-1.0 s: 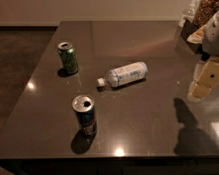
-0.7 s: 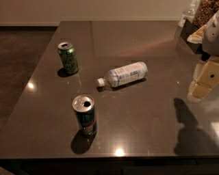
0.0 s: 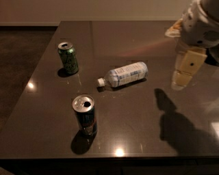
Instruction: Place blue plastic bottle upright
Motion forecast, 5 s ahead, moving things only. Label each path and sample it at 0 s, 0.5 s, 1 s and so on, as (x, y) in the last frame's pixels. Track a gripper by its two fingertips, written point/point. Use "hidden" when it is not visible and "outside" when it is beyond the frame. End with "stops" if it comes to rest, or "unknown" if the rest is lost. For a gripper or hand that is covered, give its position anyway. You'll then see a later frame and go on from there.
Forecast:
clear plastic bottle with blue label: (124, 75) (124, 75) (124, 75) (124, 75) (124, 75) (124, 75) (124, 75) (124, 73) (126, 66) (127, 56) (130, 49)
robot gripper: (177, 88)/(166, 34) (162, 83)/(146, 34) (149, 82)/(127, 40) (144, 85)/(120, 47) (141, 87)/(116, 52) (137, 90)/(115, 58) (131, 87)/(117, 64) (127, 81)/(120, 65) (128, 74)/(121, 59) (128, 63)/(122, 50) (126, 57)/(124, 45)

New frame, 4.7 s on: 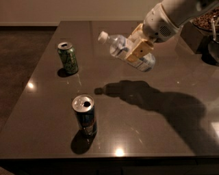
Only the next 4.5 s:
clear plastic bottle with blue label: (128, 52) (130, 48) (131, 46) (132, 45) (130, 45) (127, 49) (125, 51) (124, 54) (124, 58) (123, 58)
robot gripper: (127, 60)/(123, 47) (126, 56)/(124, 44) (126, 54)/(126, 42) (126, 53)/(127, 41) (125, 53)/(127, 42) (123, 58)/(125, 46) (121, 61)/(123, 49) (120, 63)/(122, 52) (120, 66)/(122, 54) (119, 65)/(121, 54)

